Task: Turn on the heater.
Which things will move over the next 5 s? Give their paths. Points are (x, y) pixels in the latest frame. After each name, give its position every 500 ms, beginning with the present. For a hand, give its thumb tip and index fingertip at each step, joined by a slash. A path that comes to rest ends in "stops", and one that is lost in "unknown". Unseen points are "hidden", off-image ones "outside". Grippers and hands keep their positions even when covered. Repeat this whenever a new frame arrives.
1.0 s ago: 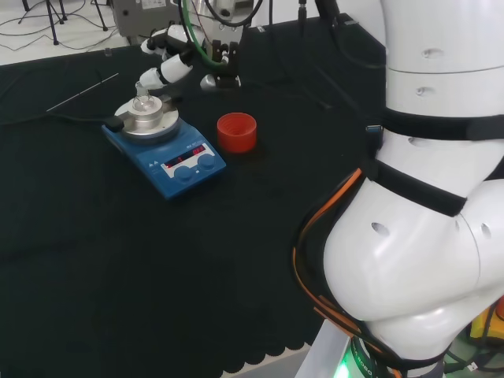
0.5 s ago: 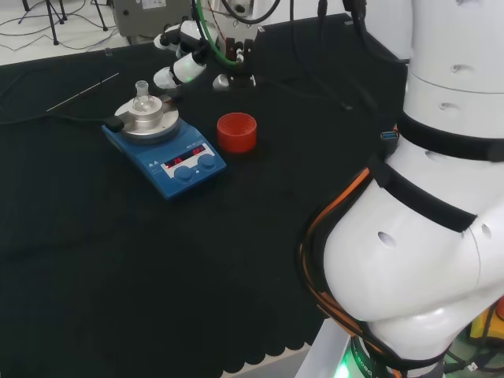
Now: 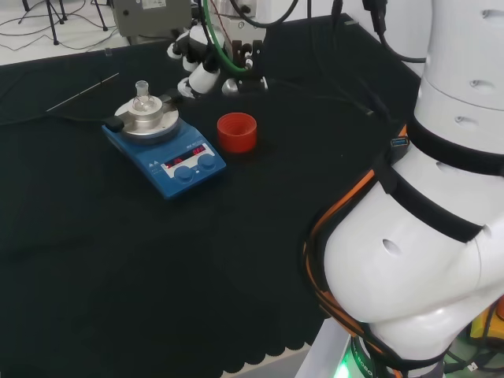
white five-fingered robot hand: (184, 93)/(173, 55) (211, 113)/(186, 81) (212, 127)/(185, 98) (214, 136)/(184, 112) (216, 147)/(184, 128) (214, 158)/(181, 143) (210, 168)/(178, 155) (211, 172)/(179, 159) (212, 175)/(179, 164) stops

